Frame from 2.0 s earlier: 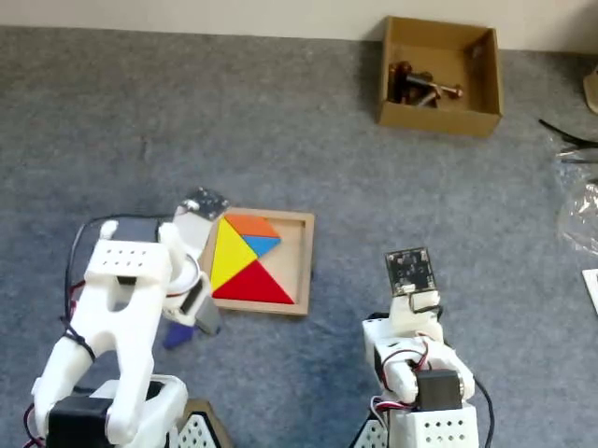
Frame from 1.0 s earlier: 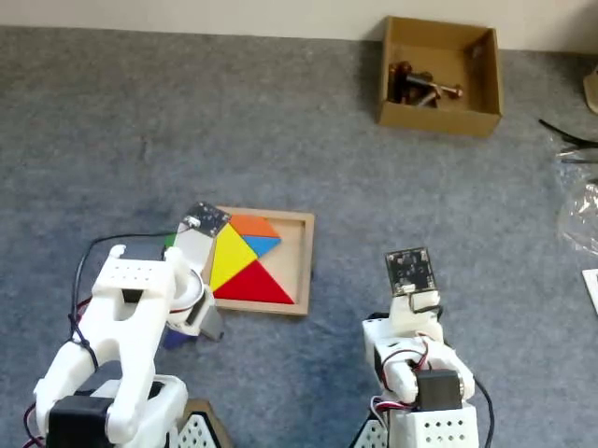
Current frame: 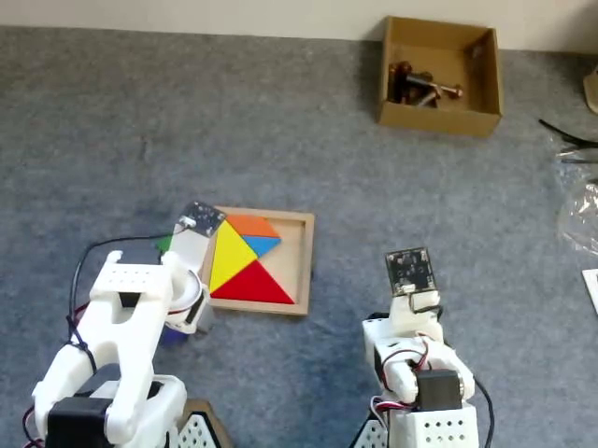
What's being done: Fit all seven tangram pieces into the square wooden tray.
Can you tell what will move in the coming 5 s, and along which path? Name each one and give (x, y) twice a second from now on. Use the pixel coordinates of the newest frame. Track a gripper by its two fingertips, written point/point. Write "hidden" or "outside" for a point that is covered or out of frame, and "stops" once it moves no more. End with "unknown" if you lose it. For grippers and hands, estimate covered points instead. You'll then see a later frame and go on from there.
left gripper: (171, 312)/(203, 330) (171, 312)/(200, 329) (171, 312)/(200, 329) (167, 302)/(194, 319) (163, 292)/(188, 308) (160, 278)/(184, 294) (157, 259)/(181, 274) (50, 266)/(75, 270) (50, 303)/(76, 306) (36, 323)/(61, 323) (45, 328)/(70, 328)

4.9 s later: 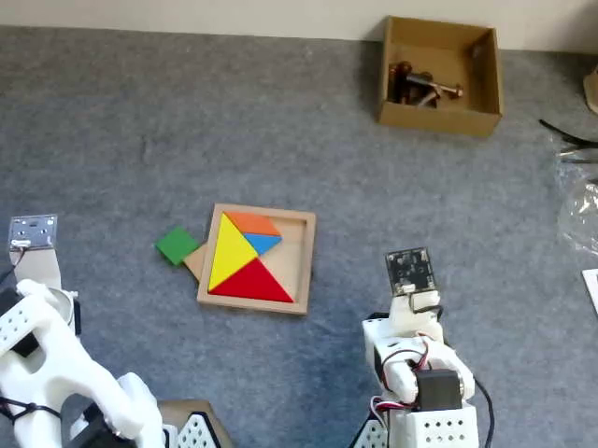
left gripper: (43, 327)/(68, 327) (51, 331)/(77, 332) (55, 334)/(80, 335) (49, 333)/(74, 334) outside outside outside outside outside outside outside

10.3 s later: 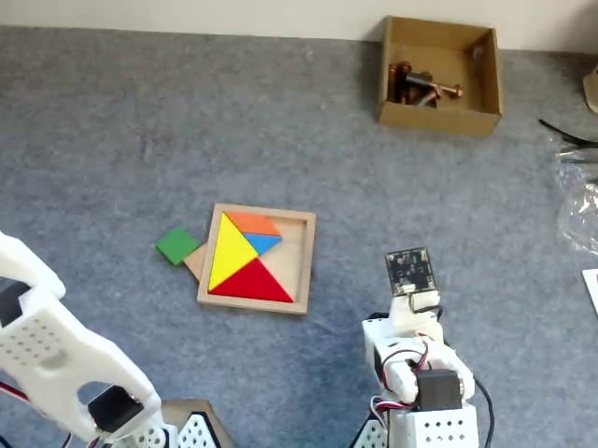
left gripper: outside outside outside outside outside (11, 206)/(18, 202) (63, 232)/(75, 230) (95, 251)/(106, 251) (127, 270)/(137, 271) (149, 284)/(158, 286) (156, 290)/(164, 291)

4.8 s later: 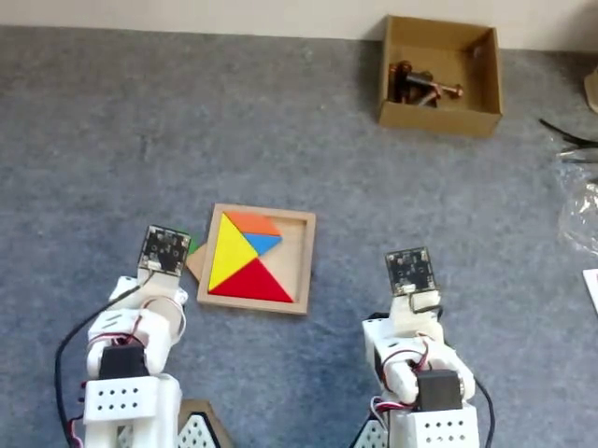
purple triangle tangram piece: hidden hidden hidden hidden hidden (13, 320) (382, 375) stops

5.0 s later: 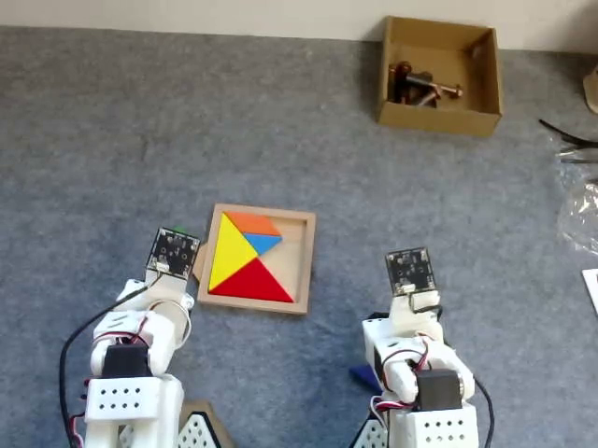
right gripper: (404, 317)/(395, 318) (428, 300)/(419, 301) (441, 303)/(432, 303) (456, 287)/(447, 288) (436, 305)/(429, 310) (408, 337)/(405, 345) (402, 345)/(401, 354) (403, 348)/(402, 356) (404, 350)/(403, 359) (410, 350)/(407, 363) (412, 350)/(409, 366)

